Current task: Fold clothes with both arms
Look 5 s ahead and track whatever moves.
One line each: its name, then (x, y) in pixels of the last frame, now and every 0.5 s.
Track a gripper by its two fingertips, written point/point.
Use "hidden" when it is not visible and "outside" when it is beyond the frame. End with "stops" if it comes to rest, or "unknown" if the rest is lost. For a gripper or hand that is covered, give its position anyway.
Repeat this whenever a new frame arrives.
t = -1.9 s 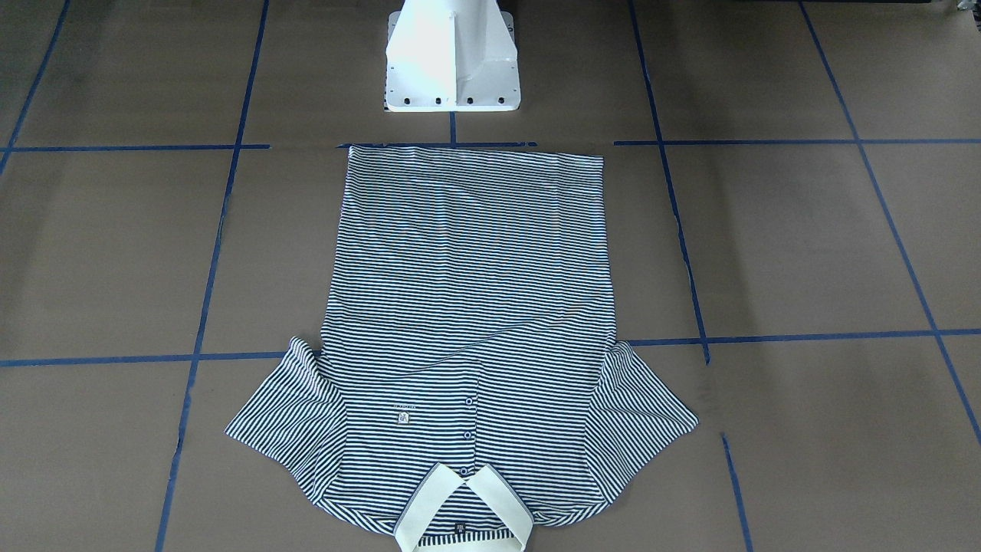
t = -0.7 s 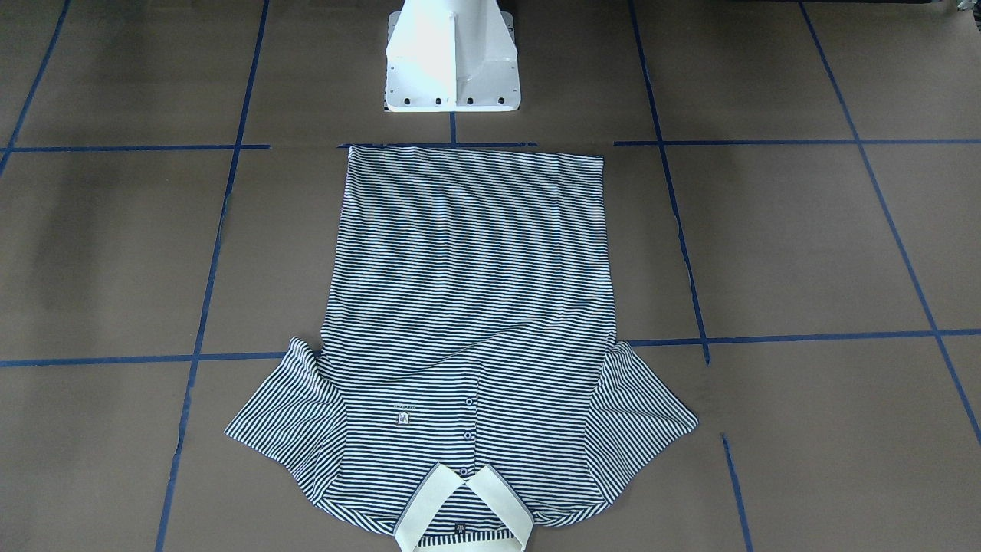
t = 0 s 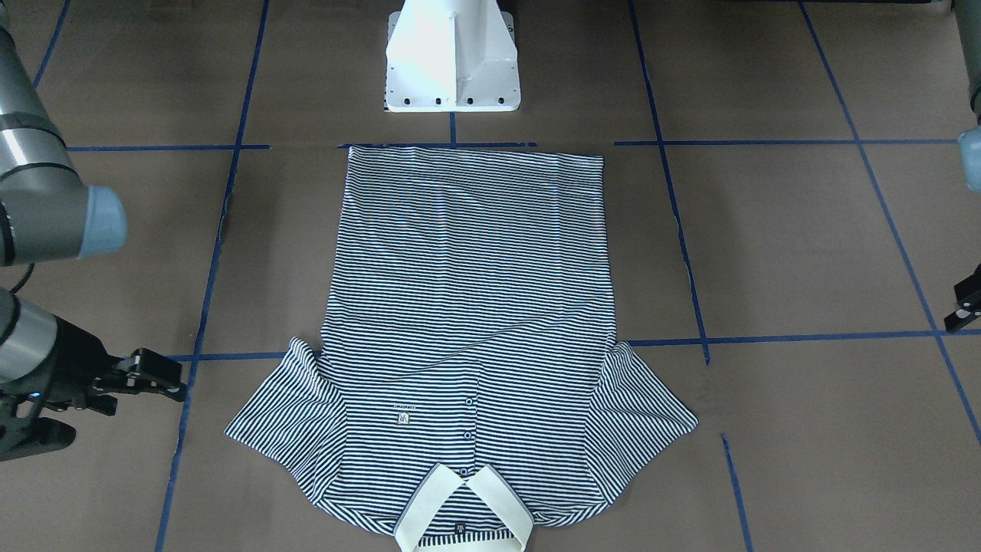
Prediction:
robot's left gripper: outside/(955, 325) outside/(914, 341) (979, 365)/(911, 340) (979, 365)/(911, 340) (979, 365)/(911, 341) (979, 365)/(911, 341) (979, 366)/(910, 341) (979, 366)/(910, 342) (979, 367)/(910, 342) (978, 370)/(907, 345) (883, 379)/(817, 360)
robot's right gripper: (176, 394)/(111, 408) (251, 418)/(190, 432) (261, 423)/(200, 435) (261, 422)/(207, 432) (255, 424)/(213, 432) (255, 428)/(237, 432) (263, 432)/(261, 432) (322, 403)/(320, 403) (390, 405)/(389, 406) (404, 425)/(382, 429) (425, 390)/(362, 401)

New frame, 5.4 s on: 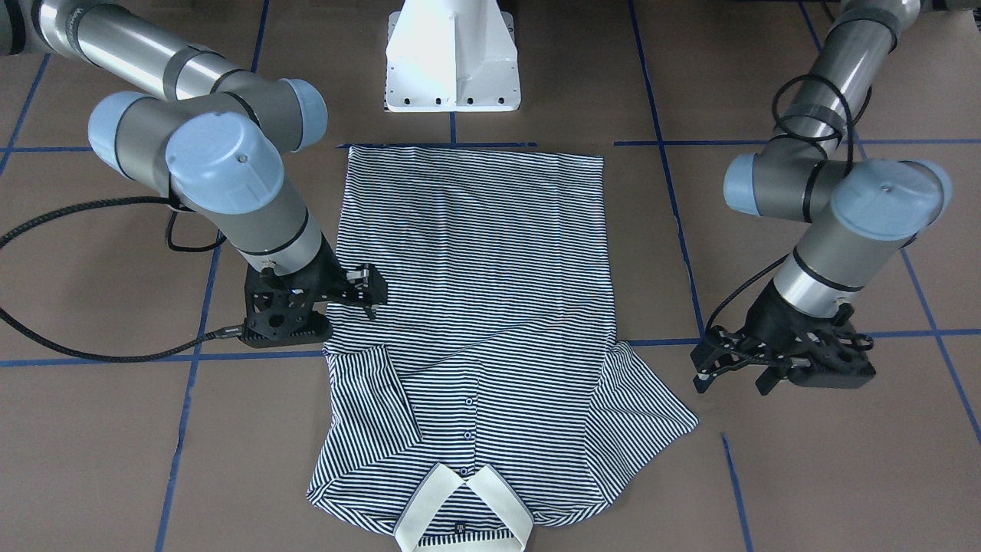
robot's left gripper: (761, 390)/(702, 386) (726, 409)/(673, 416) (714, 415)/(662, 422) (699, 419)/(667, 424) (679, 424)/(669, 426) (623, 425)/(623, 425) (535, 419)/(534, 419) (530, 414)/(507, 419) (565, 361)/(511, 365) (636, 289)/(581, 284) (653, 276)/(598, 269)
robot's right gripper: (374, 317)/(310, 324) (356, 301)/(292, 304) (361, 300)/(297, 303) (361, 300)/(298, 303) (360, 301)/(296, 303) (357, 301)/(293, 303) (352, 304)/(290, 306) (348, 307)/(286, 310) (357, 280)/(297, 281) (388, 189)/(339, 185) (384, 163)/(338, 158)

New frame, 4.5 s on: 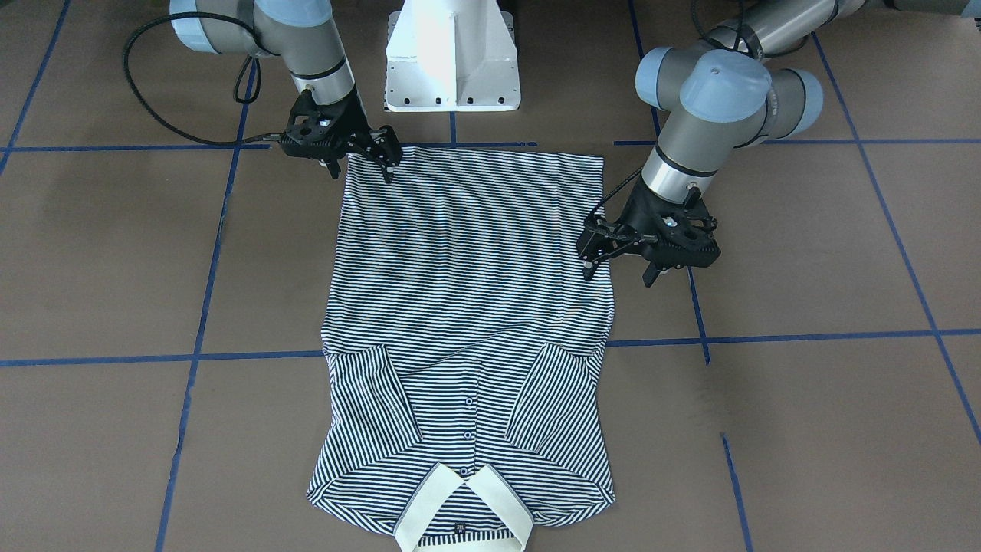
robot's left gripper: (641, 285)/(586, 279) (653, 276)/(598, 269) (653, 276)/(597, 269) (652, 275)/(597, 268) (651, 275)/(596, 268) (651, 275)/(596, 268) (650, 270)/(596, 265) (625, 202)/(580, 208) (606, 161)/(567, 174) (603, 152)/(566, 167) (602, 148)/(566, 162)
robot's right gripper: (389, 183)/(340, 179) (383, 163)/(337, 158) (380, 164)/(337, 158) (376, 164)/(338, 158) (371, 162)/(336, 157) (355, 160)/(354, 159) (359, 156)/(358, 156) (365, 152)/(363, 152) stops

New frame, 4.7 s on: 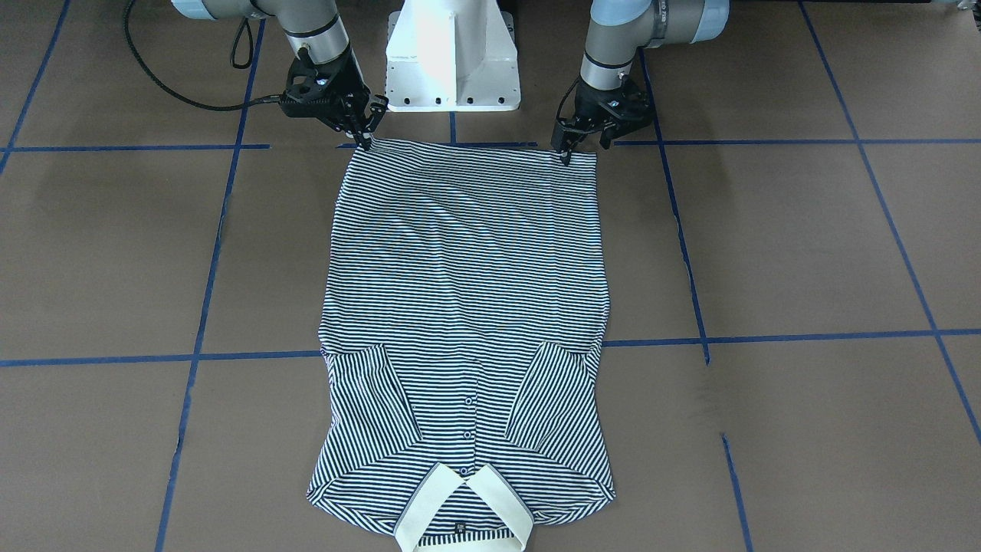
striped polo shirt: (466, 350) (466, 350) (466, 350) (466, 348) (462, 316) (457, 285) (454, 261) (455, 285) (456, 309) (456, 320) (456, 328)
robot's left gripper: (602, 149)/(565, 164) (603, 149)/(567, 163) (596, 156)/(574, 165) (589, 157)/(578, 161) (582, 154)/(581, 154) (570, 123)/(569, 124) (557, 57)/(556, 57) (560, 66)/(559, 66) (591, 156)/(590, 156) (610, 250)/(609, 251) (615, 316)/(614, 317)
robot's right gripper: (368, 149)/(366, 149) (367, 148)/(365, 148) (365, 149)/(364, 149) (365, 149)/(363, 149) (364, 148)/(363, 148) (352, 120)/(351, 120) (330, 60)/(329, 60) (331, 97)/(329, 97) (309, 207)/(307, 207) (316, 314)/(314, 315) (324, 403)/(322, 403)

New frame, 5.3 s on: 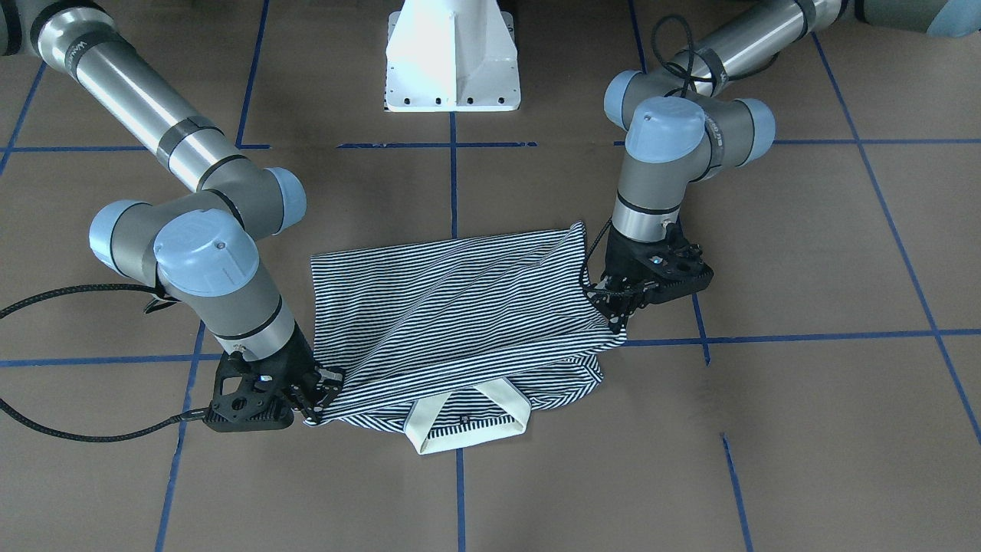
robot's left gripper: (616, 331)/(615, 331) (626, 349)/(625, 349) (628, 356)/(627, 357) (634, 364)/(633, 364) (627, 364)/(626, 364) (630, 360)/(611, 366) (642, 346)/(592, 361) (624, 330)/(573, 341) stops
robot's right gripper: (319, 418)/(317, 419) (319, 421)/(317, 421) (323, 419)/(321, 419) (324, 418)/(322, 418) (326, 417)/(324, 418) (339, 415)/(310, 418) (351, 382)/(291, 388) (341, 307)/(288, 311) (349, 282)/(299, 286) (348, 275)/(300, 279) (339, 275)/(320, 277)

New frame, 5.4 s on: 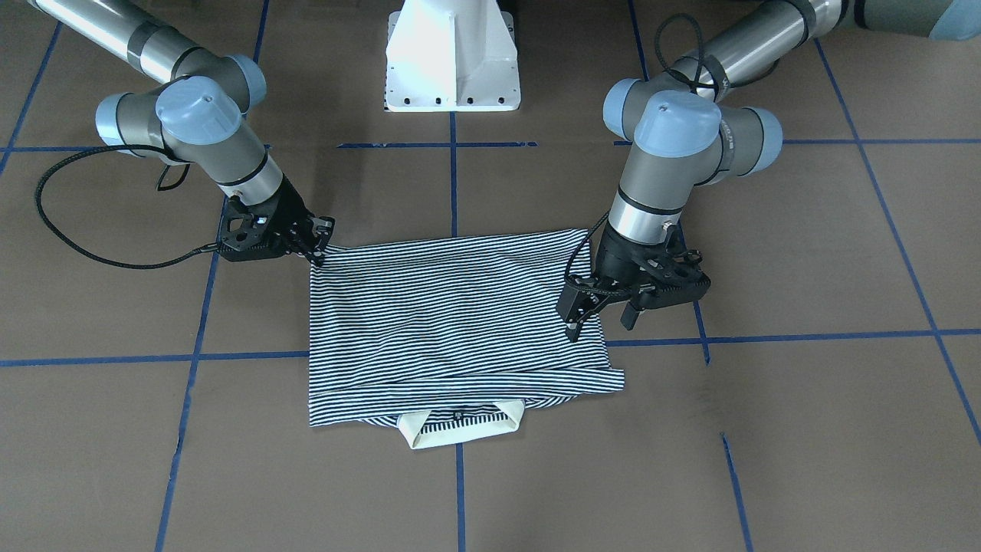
striped polo shirt: (457, 331) (405, 280) (374, 243) (363, 221) (363, 221) (363, 221) (363, 221) (363, 221) (373, 230) (398, 255) (423, 280)
robot's left gripper: (623, 328)/(572, 338) (616, 323)/(564, 333) (605, 312)/(553, 320) (592, 299)/(540, 304) (562, 231)/(516, 239) (533, 194)/(492, 207) (524, 189)/(489, 201) (512, 199)/(501, 203) (515, 212)/(514, 212) (557, 278)/(555, 278) (543, 380)/(542, 381)
robot's right gripper: (322, 264)/(321, 264) (292, 211)/(292, 211) (281, 124)/(280, 124) (305, 101)/(284, 107) (331, 124)/(285, 139) (332, 135)/(285, 152) (335, 138)/(287, 154) stops

